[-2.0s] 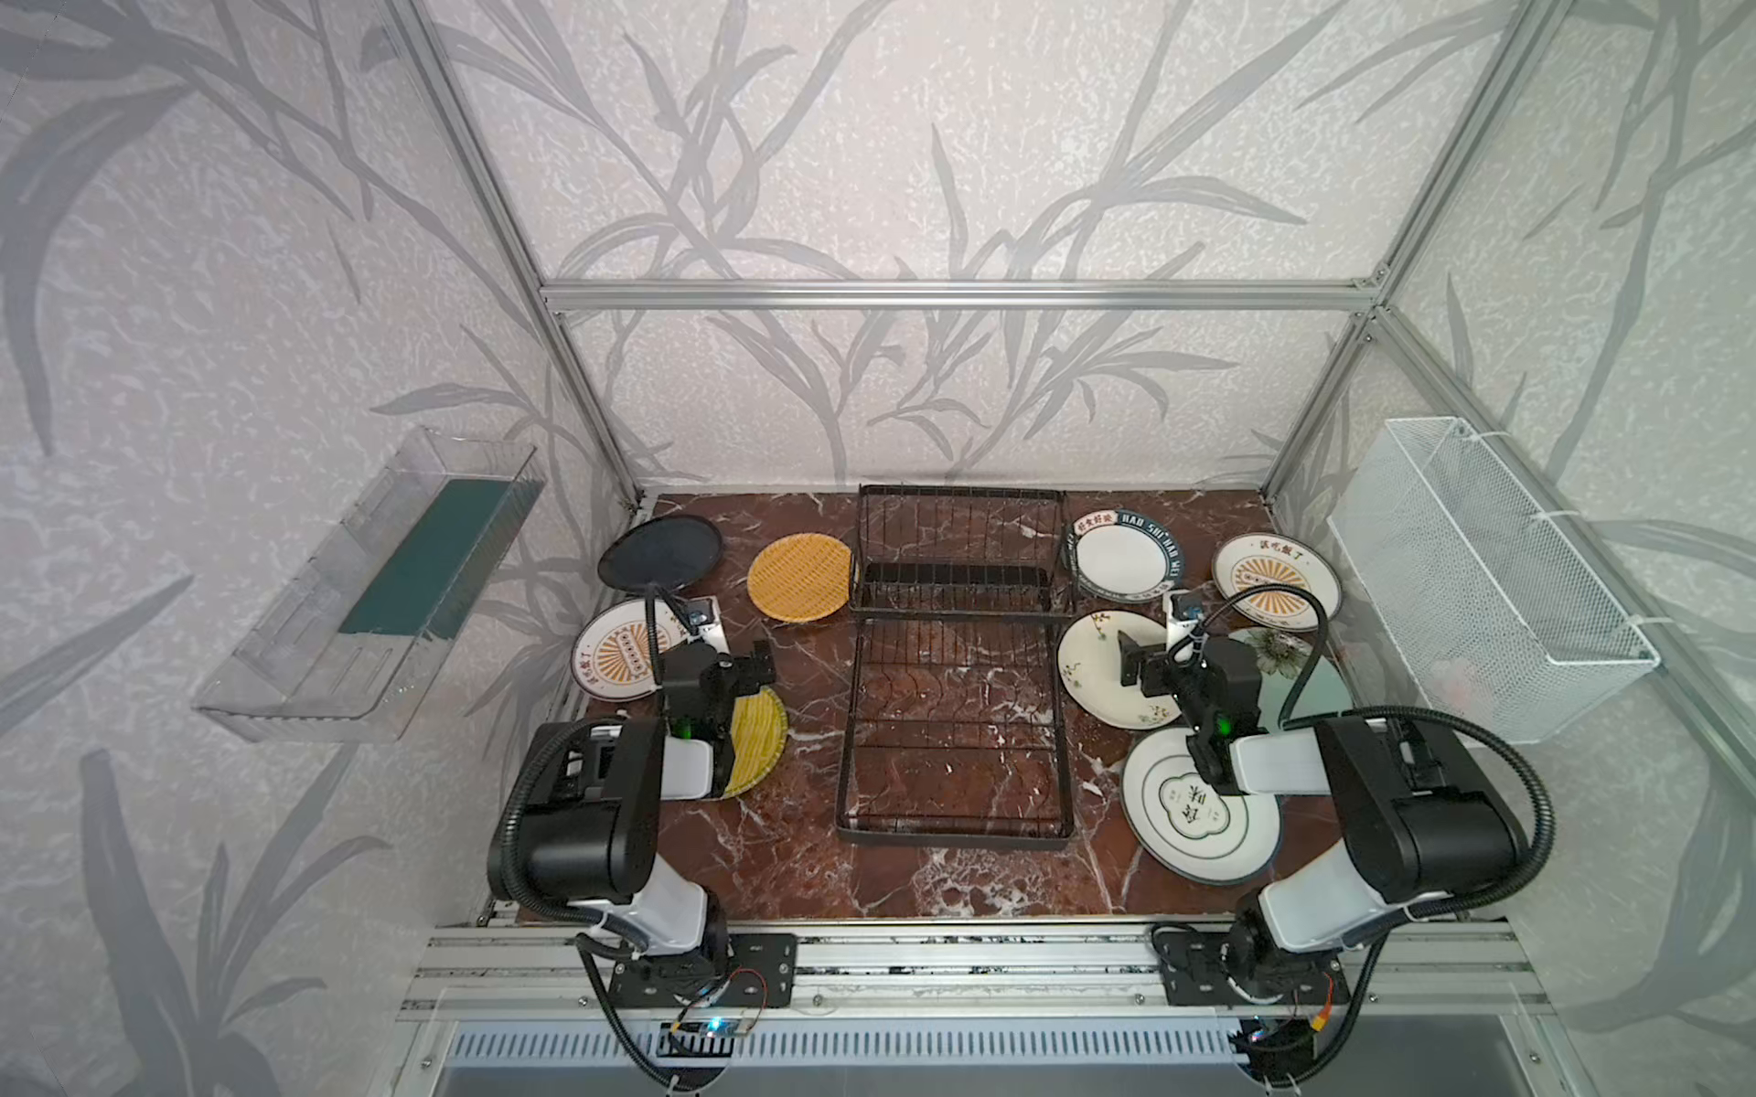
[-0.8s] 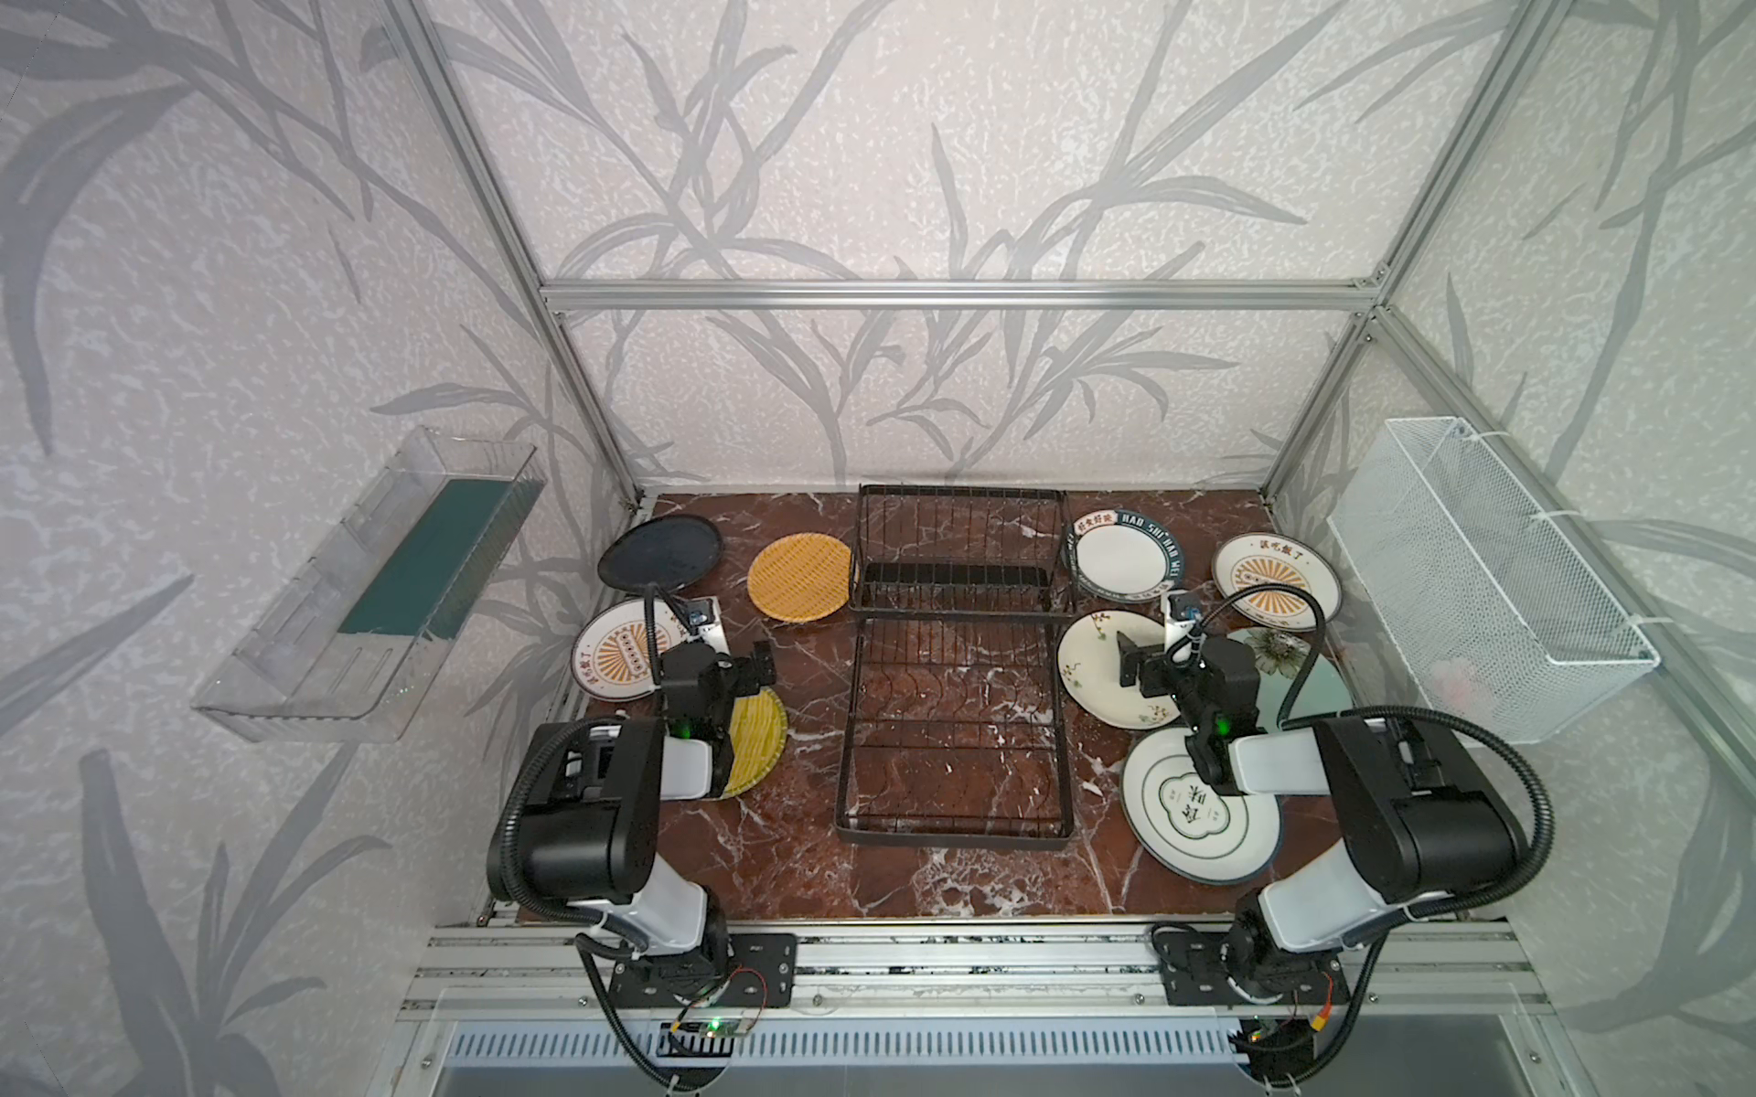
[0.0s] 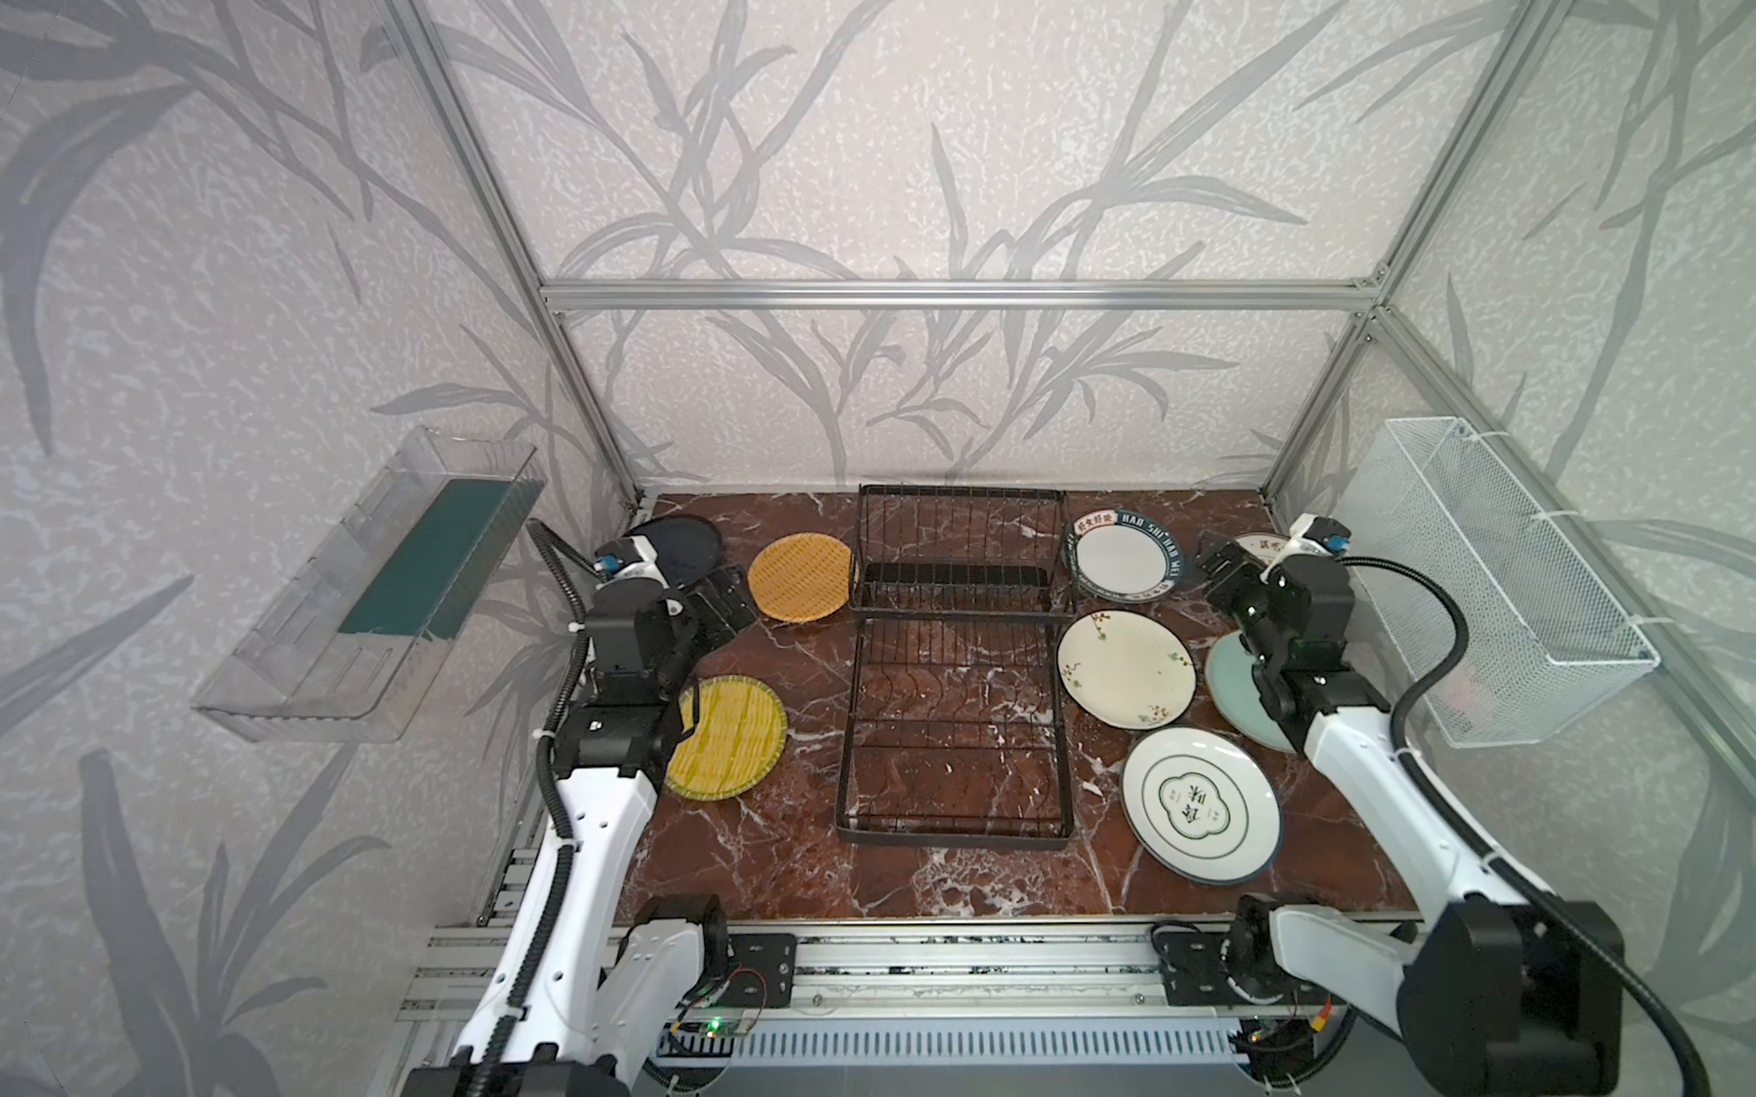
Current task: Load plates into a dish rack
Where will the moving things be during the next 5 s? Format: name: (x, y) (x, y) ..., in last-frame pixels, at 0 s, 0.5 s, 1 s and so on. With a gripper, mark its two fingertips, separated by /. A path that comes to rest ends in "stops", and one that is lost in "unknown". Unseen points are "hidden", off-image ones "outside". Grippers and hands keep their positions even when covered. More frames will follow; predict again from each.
white plate with green lettered rim: (1122, 557) (1122, 557) (1122, 557) (1122, 557) (1117, 548) (1139, 529) (1166, 433) (1104, 425) (1056, 454) (1043, 470) (1045, 483)
robot's left gripper: (680, 606)/(743, 570) (779, 643)/(835, 626) (790, 645)/(845, 632) (793, 644)/(847, 631) (794, 641)/(848, 629) (763, 643)/(823, 626) (705, 542)/(779, 524) (832, 461)/(911, 496) (1016, 502)/(1036, 558) (1042, 498)/(1052, 532) (1055, 517)/(1057, 523)
robot's right gripper: (1199, 535)/(1252, 573) (1167, 570)/(1201, 611) (1160, 567)/(1181, 596) (1156, 559)/(1168, 578) (1157, 565)/(1159, 569) (1183, 546)/(1185, 550) (1237, 454)/(1239, 459) (1172, 435)/(1175, 441) (1118, 460)/(1122, 464) (1104, 470)/(1109, 475) (1103, 477)/(1108, 482)

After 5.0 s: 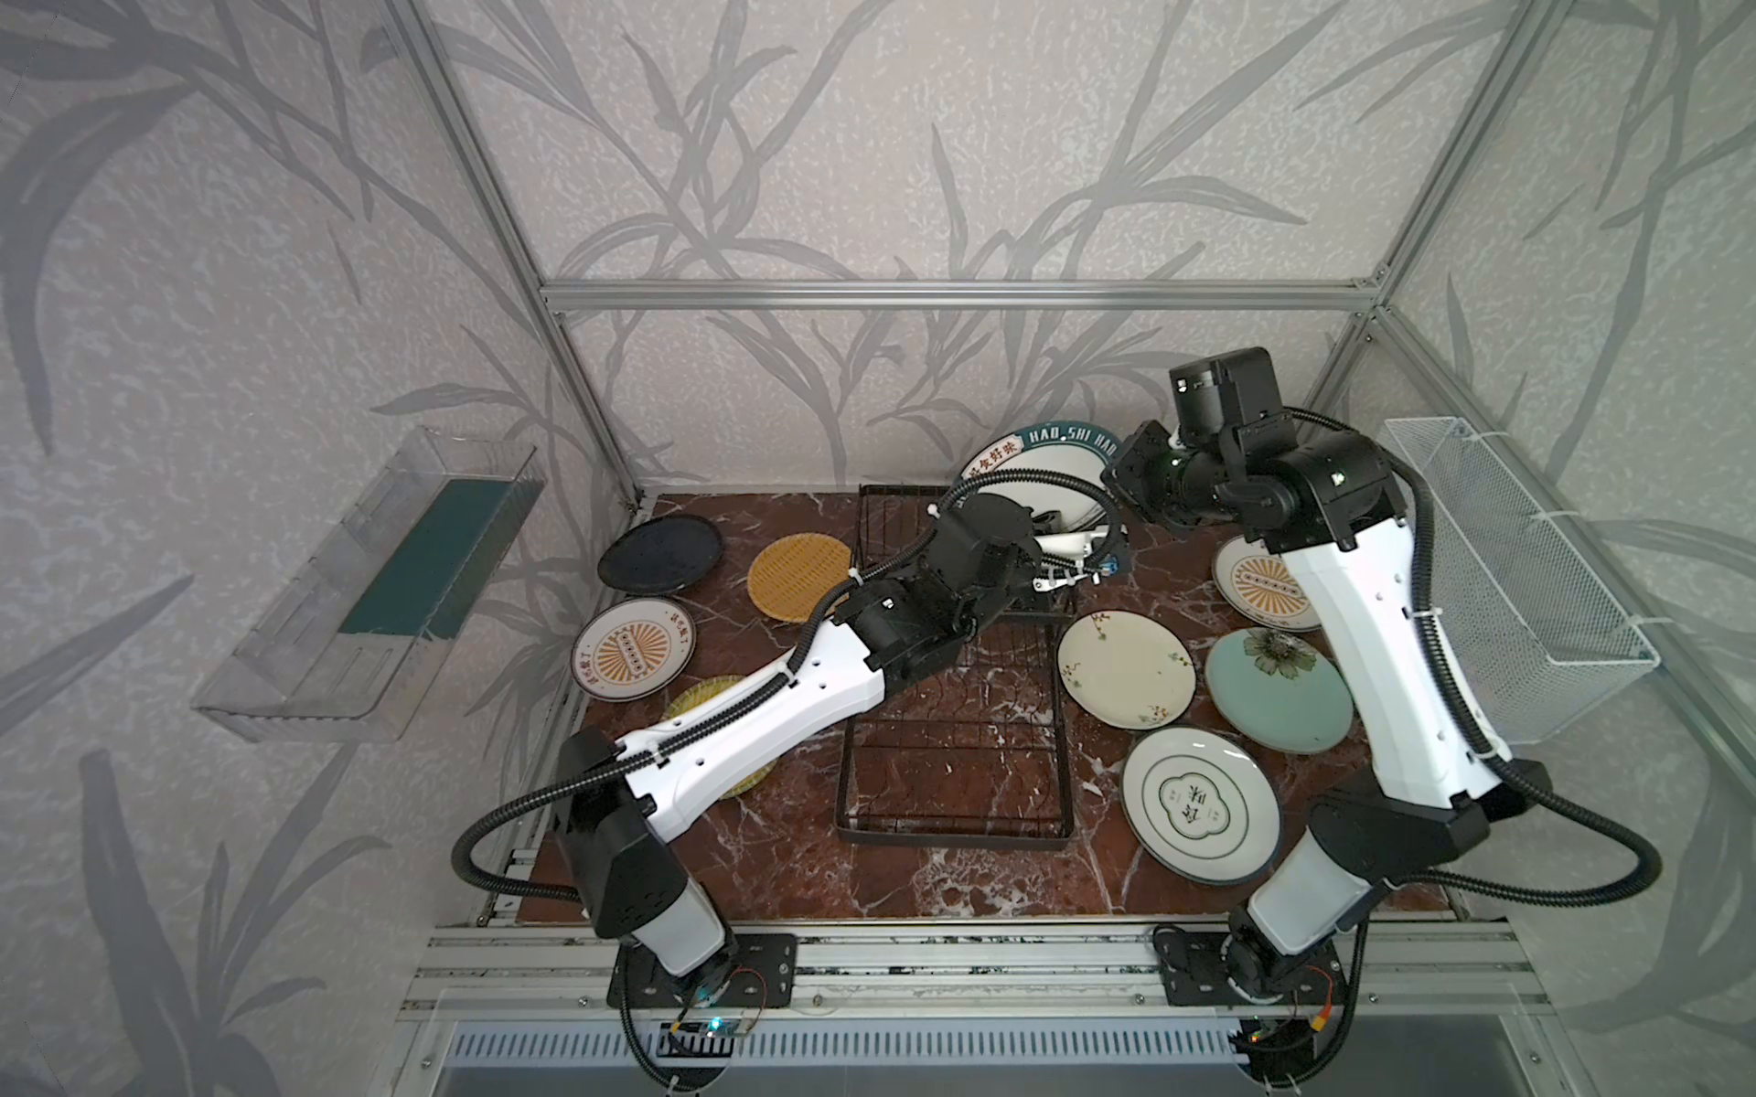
white plate with green lettered rim: (1045, 483) (1045, 481) (1025, 463) (991, 436) (1056, 488) (1067, 502) (1063, 512) stops
robot's left gripper: (1055, 517)/(1057, 523) (1058, 514)/(1060, 520) (1041, 515)/(1045, 522) (1001, 459)/(1009, 462) (1076, 475)/(1083, 475) (1085, 465)/(1092, 464) (1082, 485)/(1089, 485) (1080, 489)/(1087, 489) (1078, 503)/(1085, 503) (1059, 498)/(1096, 499) (1026, 452)/(1115, 464)
robot's right gripper: (1103, 477)/(1108, 482) (1083, 456)/(1104, 476) (1100, 375)/(1165, 424) (1132, 480)/(1208, 489) (1130, 565)/(1203, 569) (1118, 586)/(1184, 592) (1123, 587)/(1187, 595) (1124, 587)/(1187, 596) (1123, 590)/(1185, 600) (1121, 593)/(1181, 605) (1140, 587)/(1203, 604)

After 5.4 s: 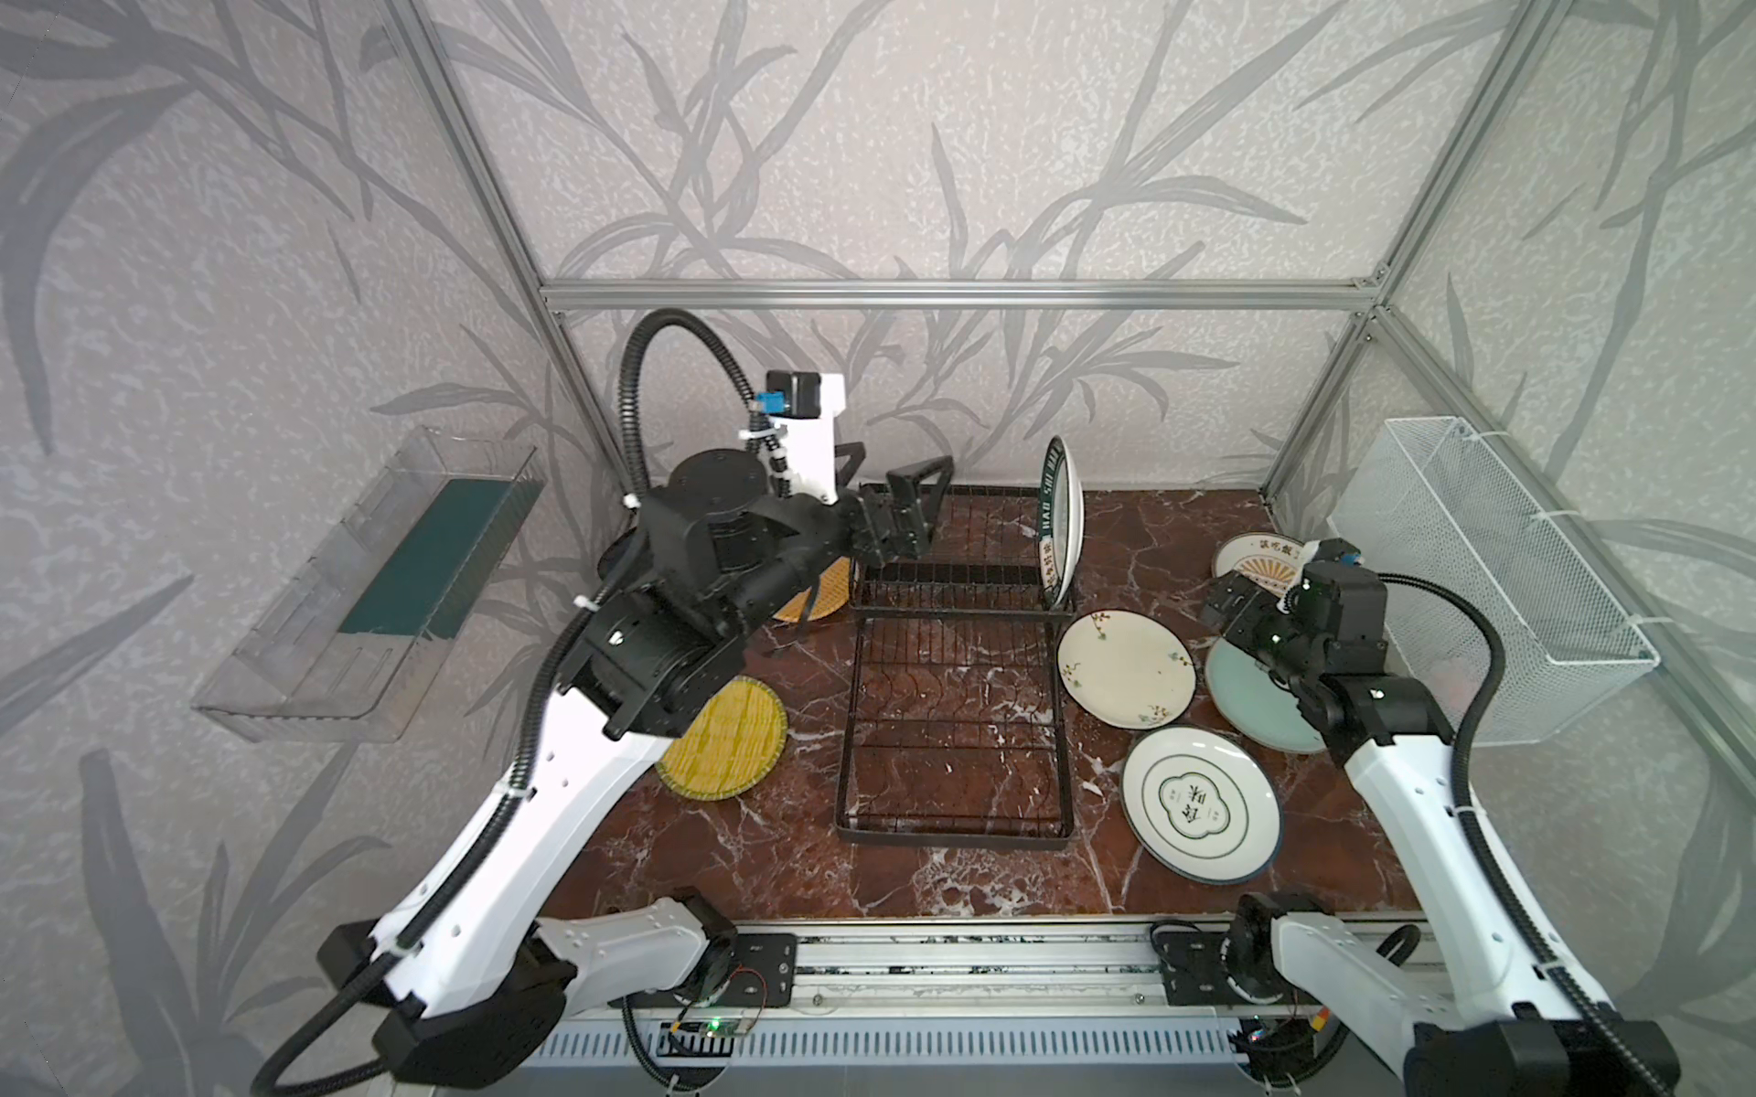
white plate with orange sunburst: (1276, 581) (1276, 581) (1276, 581) (1276, 580) (1273, 574) (1267, 561) (1265, 551) (1263, 550) (1255, 544) (1237, 536) (1198, 532)
robot's left gripper: (868, 450)/(951, 465) (830, 574)/(888, 567) (843, 573)/(896, 562) (849, 576)/(899, 559) (852, 574)/(901, 554) (852, 571)/(900, 550) (852, 571)/(900, 550) (844, 577)/(896, 559) (842, 579)/(895, 562) (837, 578)/(891, 563) (826, 581)/(883, 569)
robot's right gripper: (1205, 586)/(1268, 625) (1236, 620)/(1296, 666) (1250, 608)/(1304, 654) (1262, 596)/(1313, 641) (1257, 586)/(1305, 632) (1239, 567)/(1283, 611) (1245, 559)/(1267, 605) (1254, 573)/(1256, 607) (1254, 583)/(1254, 598) (1249, 575)/(1249, 580) (1202, 563)/(1202, 568)

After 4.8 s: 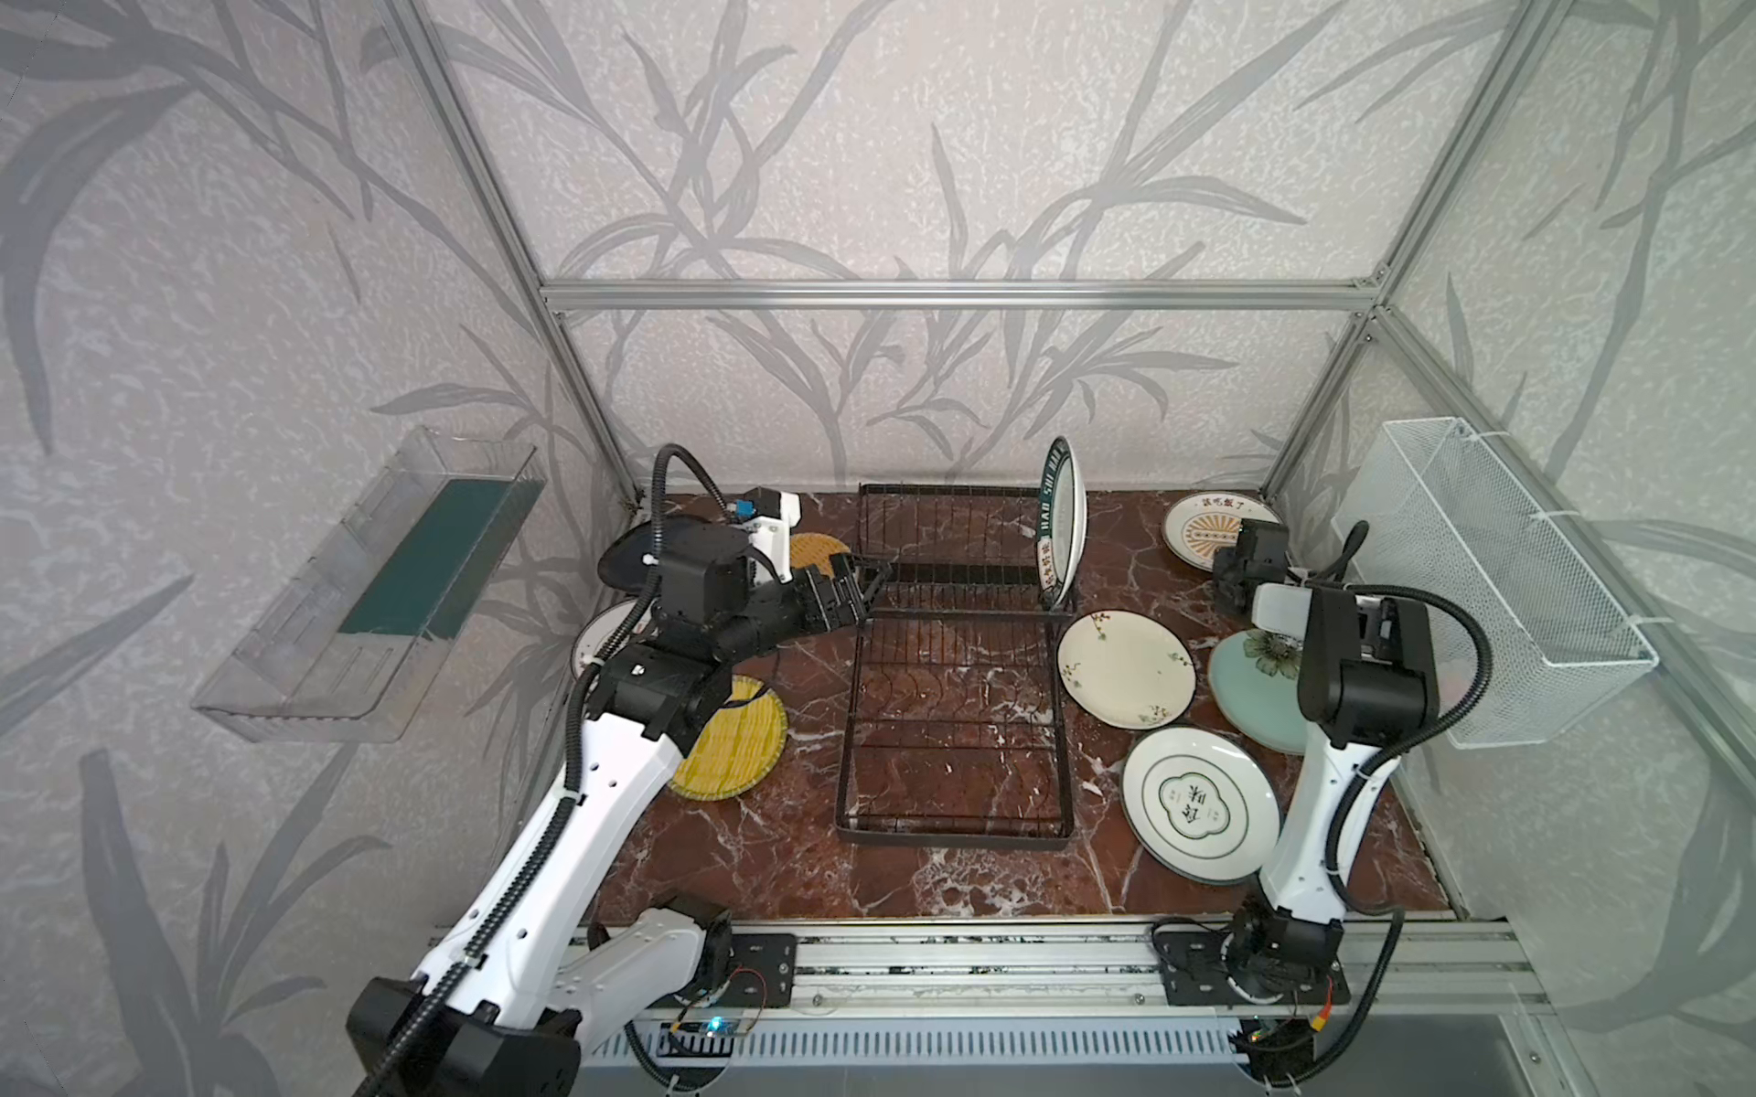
white plate with orange sunburst: (1221, 532) (1172, 532) (1182, 550) (1204, 571) (1226, 592) (1206, 642) (1188, 663) (1175, 669) stops
robot's left gripper: (831, 579)/(887, 566) (818, 586)/(877, 574) (809, 587)/(871, 580) (806, 592)/(869, 591) (839, 597)/(903, 616) (976, 657)/(1023, 737) (1104, 688)/(1122, 760) (1157, 696)/(1169, 744) (1164, 698)/(1171, 727) stops
robot's right gripper: (1229, 568)/(1229, 572) (1192, 566)/(1193, 571) (1207, 553)/(1208, 557) (1261, 560)/(1262, 565) (1277, 621)/(1279, 626) (1252, 679)/(1255, 685) (1240, 695)/(1243, 700) (1226, 697)/(1230, 702) (1222, 701)/(1226, 706) (1218, 698)/(1222, 704) (1194, 604)/(1235, 661)

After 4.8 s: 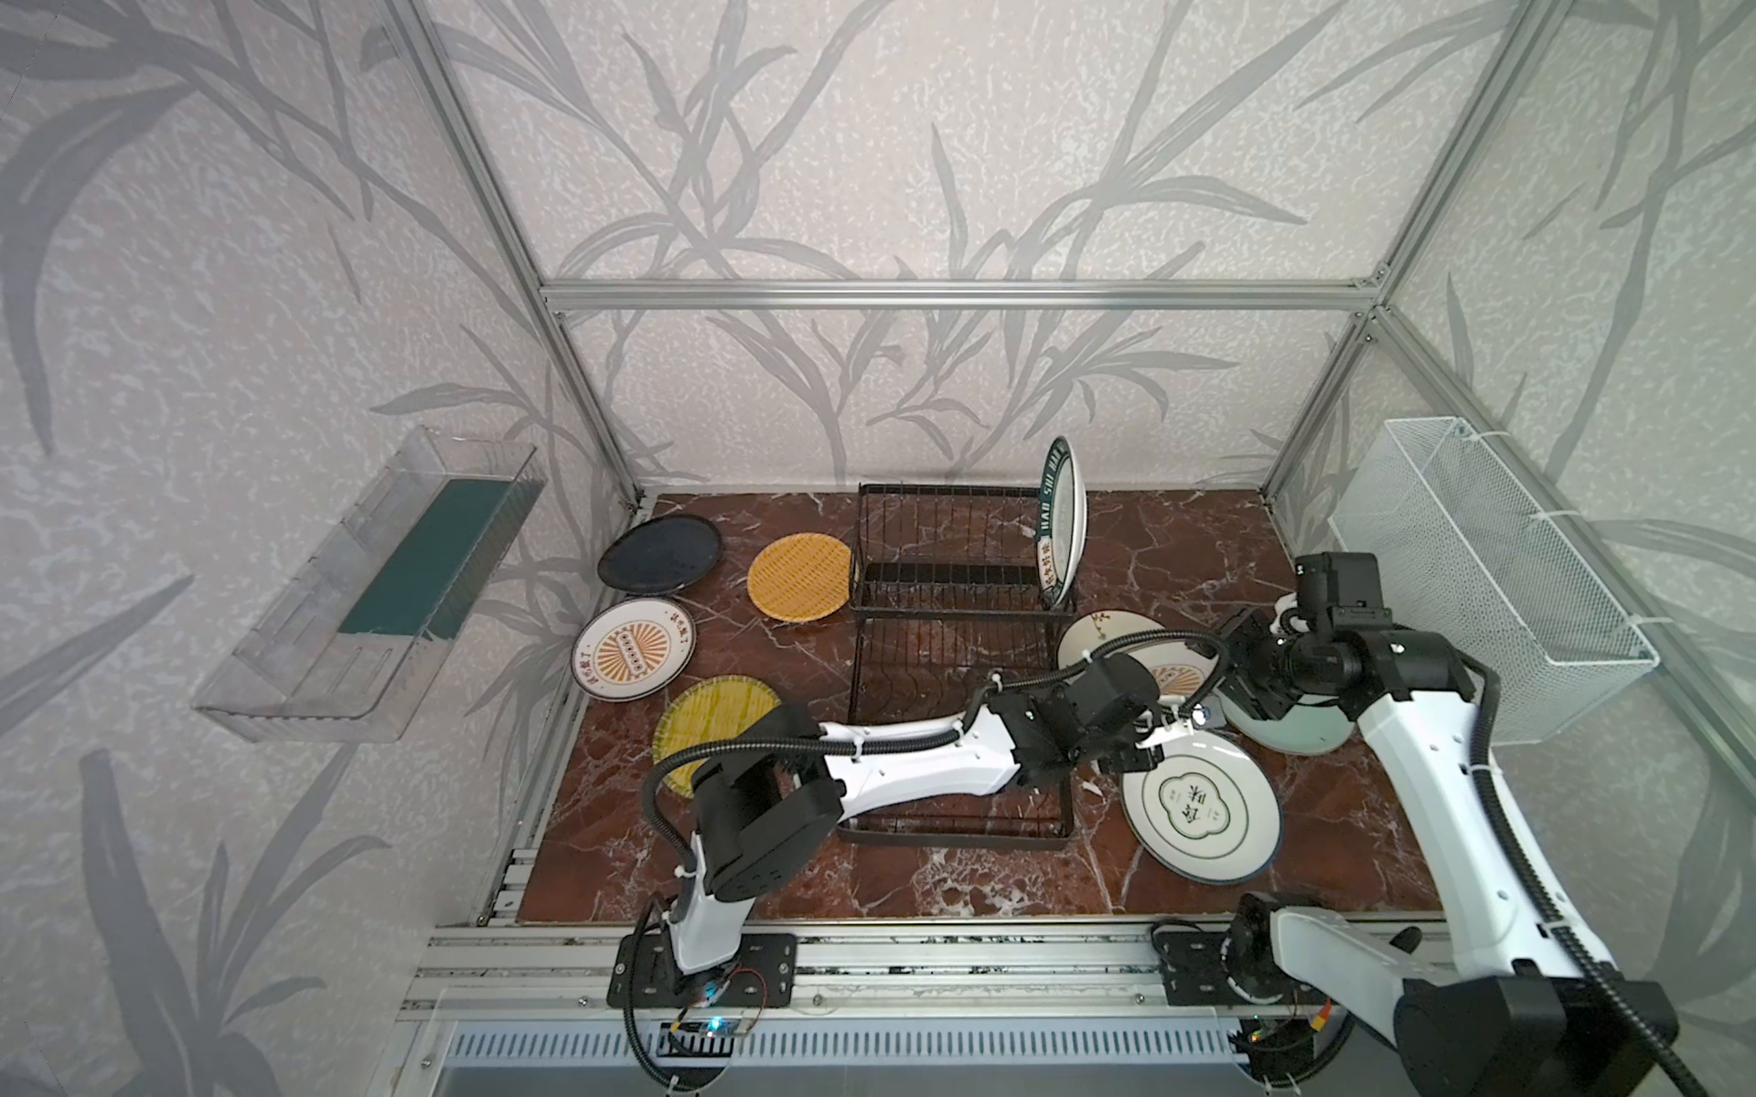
white plate with orange sunburst: (1161, 677) (1169, 672) (1094, 614) (1028, 499) (1014, 465) (1033, 484) (1040, 493) (1042, 509) stops
robot's left gripper: (1164, 712)/(1165, 718) (1163, 701)/(1166, 707) (1071, 628)/(1076, 634) (1002, 457)/(1008, 458) (1025, 451)/(1031, 451) (1041, 456)/(1047, 455) (1047, 471)/(1053, 470) (1049, 492)/(1054, 492) (1052, 499)/(1059, 499) (1042, 497)/(1064, 496) (1034, 478)/(1060, 476)
robot's right gripper: (1188, 641)/(1217, 681) (1209, 548)/(1256, 597) (1209, 510)/(1239, 550) (1201, 494)/(1226, 522) (1129, 557)/(1159, 557) (1124, 604)/(1162, 597) stops

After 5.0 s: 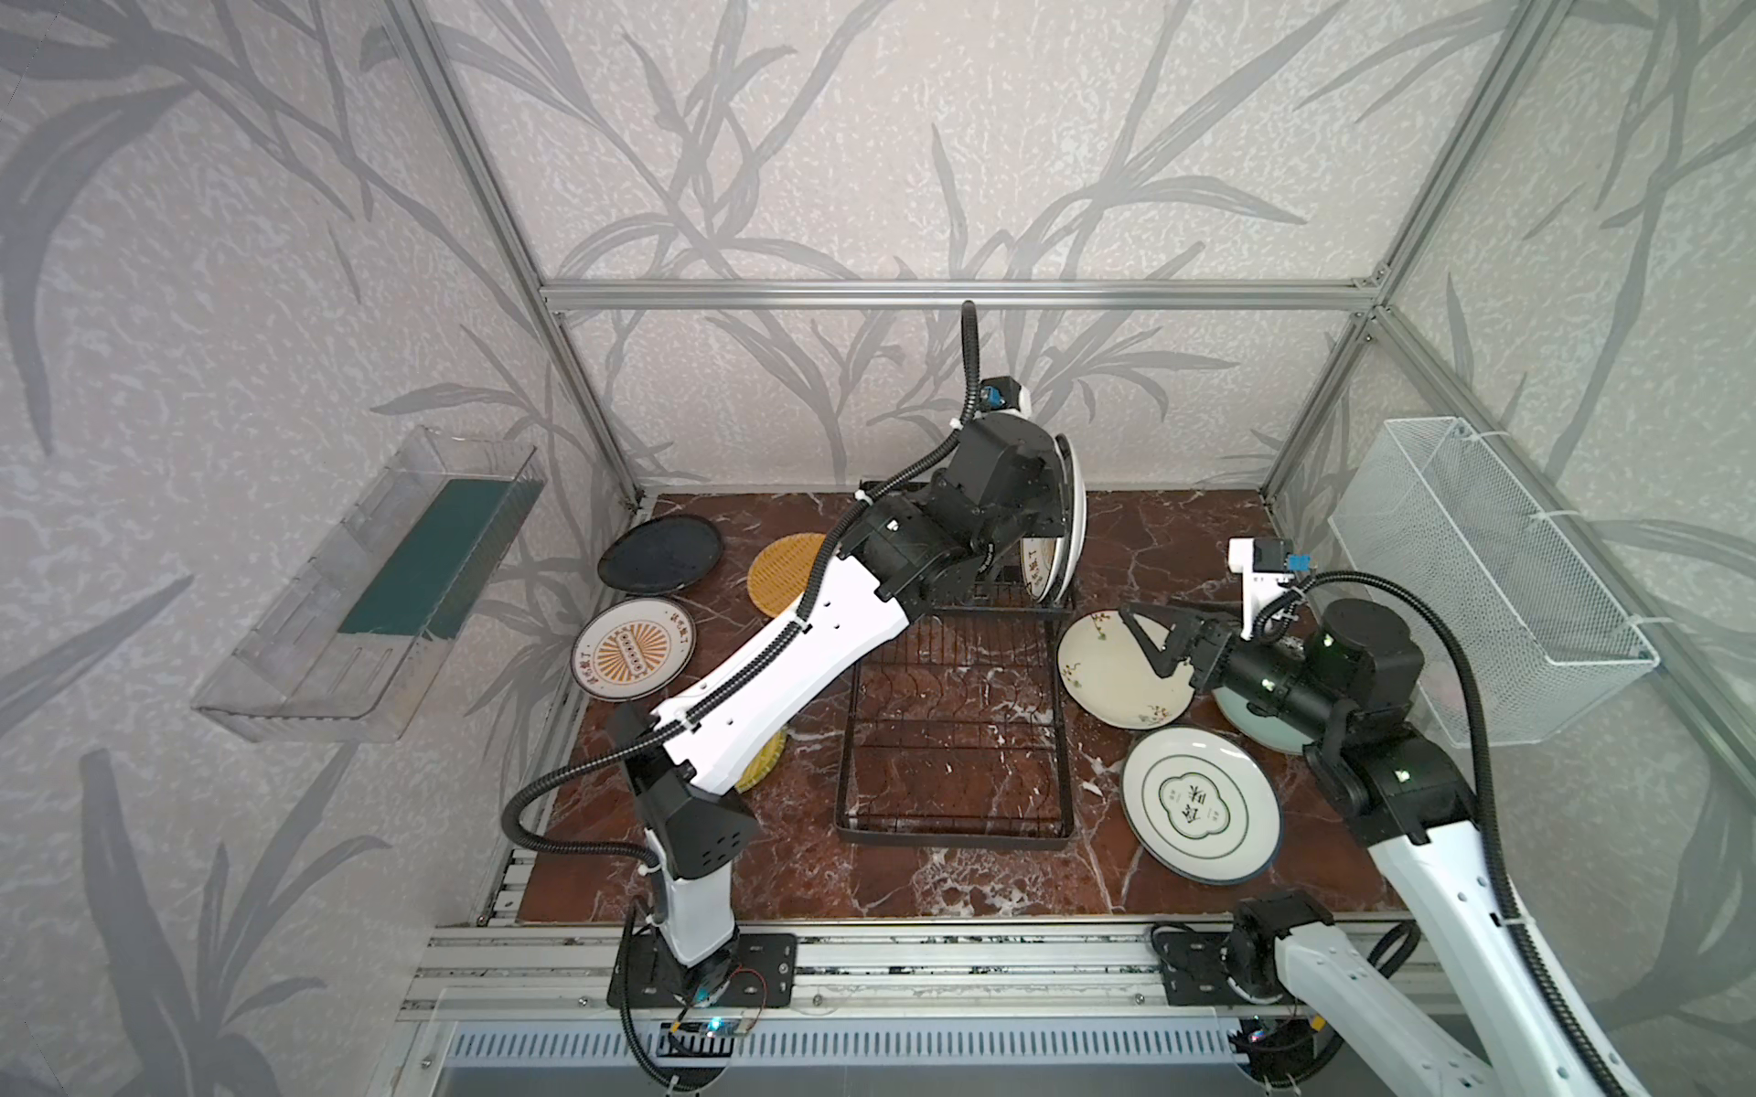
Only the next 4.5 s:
mint green flower plate: (1279, 688) (1279, 688) (1279, 688) (1279, 688) (1279, 688) (1279, 688) (1273, 677) (1265, 666) stops
robot's left gripper: (1032, 476)/(1059, 475) (987, 464)/(1026, 462) (901, 526)/(970, 538) (901, 596)/(952, 601) (894, 601)/(944, 613) (897, 603)/(946, 613) (893, 599)/(943, 608) stops
robot's right gripper: (1121, 608)/(1164, 605) (1125, 612)/(1171, 614) (1150, 631)/(1200, 657) (1270, 683)/(1299, 747) (1299, 716)/(1313, 784) (1295, 702)/(1305, 755) (1286, 709)/(1291, 736) (1282, 707)/(1284, 721) stops

